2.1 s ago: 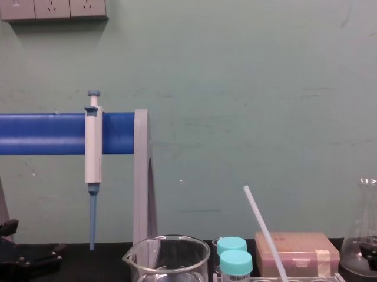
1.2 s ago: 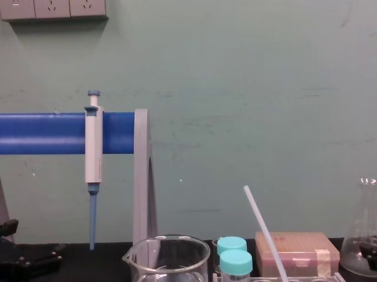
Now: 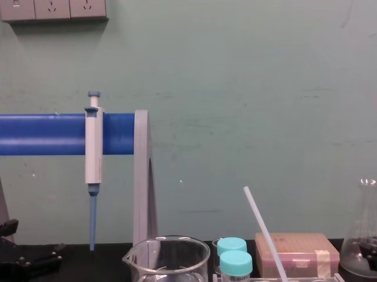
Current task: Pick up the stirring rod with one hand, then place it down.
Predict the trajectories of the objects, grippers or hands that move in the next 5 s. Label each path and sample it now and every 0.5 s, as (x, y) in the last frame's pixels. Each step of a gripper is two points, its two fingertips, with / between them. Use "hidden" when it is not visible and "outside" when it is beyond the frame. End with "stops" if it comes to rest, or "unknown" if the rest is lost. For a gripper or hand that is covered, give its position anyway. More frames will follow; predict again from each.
white stirring rod: (276, 259) (276, 259) (276, 259) (276, 259) (276, 259) (276, 259) (276, 259) (276, 259) (277, 258) (278, 256) (277, 245)
right gripper: (361, 248)/(376, 236) (362, 248)/(376, 236) (357, 233)/(376, 221) (339, 216)/(374, 206) (297, 206)/(330, 195) (256, 209)/(289, 200) (232, 218)/(265, 208) (232, 219)/(263, 209) (239, 216)/(257, 210) (247, 212)/(254, 210) (246, 200)/(253, 198)

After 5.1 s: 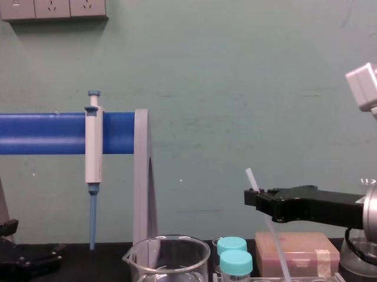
white stirring rod: (277, 243) (288, 223) (304, 156) (314, 138) (320, 136) (323, 136) (323, 137) (324, 138) (325, 139) (325, 141) (325, 143)
right gripper: (246, 197)/(253, 196) (263, 173)/(269, 171) (283, 104)/(290, 102) (293, 86)/(299, 85) (300, 85)/(306, 84) (303, 85)/(309, 84) (302, 87)/(309, 85) (303, 87)/(309, 86) (303, 89)/(310, 88) (303, 91)/(310, 90) (303, 93)/(310, 91)

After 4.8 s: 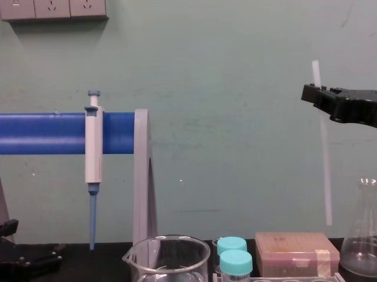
white stirring rod: (325, 143) (325, 143) (318, 146) (301, 155) (293, 176) (292, 200) (293, 220) (298, 237) (301, 245) (303, 251) (292, 256)
right gripper: (303, 93)/(310, 91) (303, 93)/(309, 92) (296, 95)/(302, 94) (279, 103)/(285, 102) (271, 123)/(278, 121) (270, 146)/(277, 144) (271, 167)/(278, 165) (277, 186)/(284, 183) (280, 194)/(287, 191) (282, 201)/(289, 198) (278, 205)/(292, 200)

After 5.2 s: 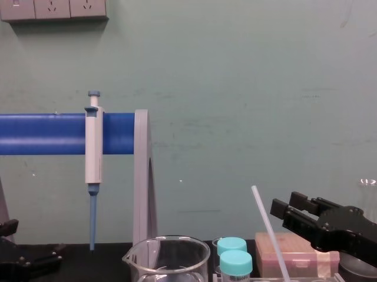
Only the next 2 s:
right gripper: (273, 207)/(293, 199) (266, 209)/(299, 196) (309, 199)/(347, 189) (342, 217)/(376, 209) (343, 216)/(376, 207)

